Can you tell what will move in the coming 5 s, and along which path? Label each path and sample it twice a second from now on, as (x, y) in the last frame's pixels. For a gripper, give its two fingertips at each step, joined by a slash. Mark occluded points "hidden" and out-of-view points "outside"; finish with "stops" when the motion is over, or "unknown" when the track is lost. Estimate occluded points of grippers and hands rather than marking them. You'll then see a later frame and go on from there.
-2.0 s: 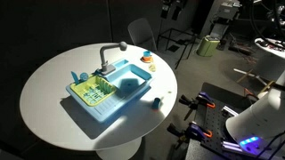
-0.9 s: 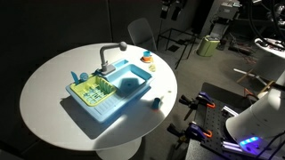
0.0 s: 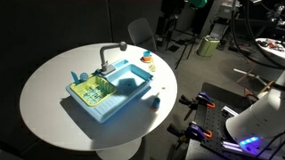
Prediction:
blue and orange toy bottle: (156, 104) (156, 104) (156, 104) (156, 104) (156, 104) (156, 104) (156, 104) (156, 104) (157, 103) (156, 100) (156, 88)
gripper: (168, 43)/(161, 47) (166, 59)/(160, 67) (164, 72)/(158, 81) (165, 82)/(161, 94) (165, 85)/(162, 98) (164, 90)/(162, 104) (164, 93)/(162, 107) (159, 92)/(158, 106) (158, 97)/(158, 105) (158, 96)/(157, 102) (158, 85)/(156, 90)

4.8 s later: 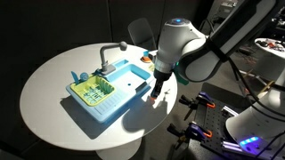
blue and orange toy bottle: (154, 94) (160, 79) (164, 68) (166, 63) (168, 64) (168, 66) (165, 68) (161, 71) (160, 74) stops
gripper: (157, 91)/(156, 96) (162, 76)/(160, 80) (169, 65)/(165, 68) (169, 61)/(165, 63) (172, 63)/(167, 65) (171, 65)/(167, 66) (169, 67)/(164, 68) (164, 69)/(160, 71) (163, 73)/(159, 74) (164, 74)/(160, 75) (165, 73)/(159, 75)

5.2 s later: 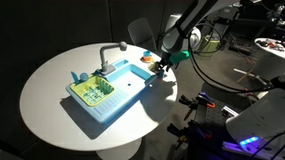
gripper: (166, 72)/(158, 75) (165, 64)/(156, 68) (167, 54)/(157, 57) (170, 44)/(163, 49) (172, 36)/(169, 42) (169, 35)/(168, 41) (169, 35)/(168, 42) (165, 38)/(166, 45) (162, 45)/(164, 51) (159, 51)/(162, 58) (156, 54)/(159, 61)

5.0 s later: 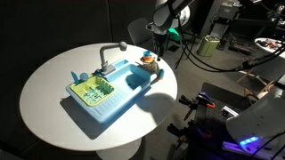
pale yellow soap bottle: (152, 67) (152, 67) (152, 67) (148, 65) (146, 64) stops
gripper: (156, 54)/(159, 61) (152, 56)/(154, 62) (154, 58)/(155, 63) (156, 60)/(156, 61) (154, 60)/(154, 60) (153, 56)/(153, 56) (152, 54)/(153, 58) (152, 51)/(151, 58) (153, 52)/(148, 57) (155, 54)/(149, 58) (154, 56)/(147, 60)

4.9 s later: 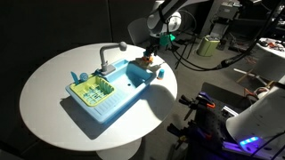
pale yellow soap bottle: (144, 64) (144, 64) (144, 64) (144, 64) (144, 64) (144, 64) (144, 64) (144, 64) (144, 63) (141, 61) (139, 57)
gripper: (155, 56)/(148, 60) (152, 55)/(145, 60) (152, 58)/(146, 63) (152, 61)/(146, 65) (151, 63)/(145, 68) (149, 62)/(143, 67) (149, 63)/(143, 68) (150, 64)/(144, 68) (149, 64)/(145, 68) (147, 62)/(143, 66) (144, 57)/(140, 60)

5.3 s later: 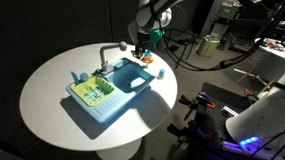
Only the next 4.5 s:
pale yellow soap bottle: (138, 55) (138, 57) (138, 54) (140, 55) (140, 62) (140, 70) (140, 78) stops
gripper: (143, 55)/(139, 59) (145, 56)/(141, 61) (145, 54)/(142, 59) (147, 53)/(144, 59) (146, 59)/(144, 65) (145, 63)/(143, 71) (146, 61)/(144, 70) (147, 54)/(144, 61) (144, 50)/(140, 56) (138, 51)/(135, 54)

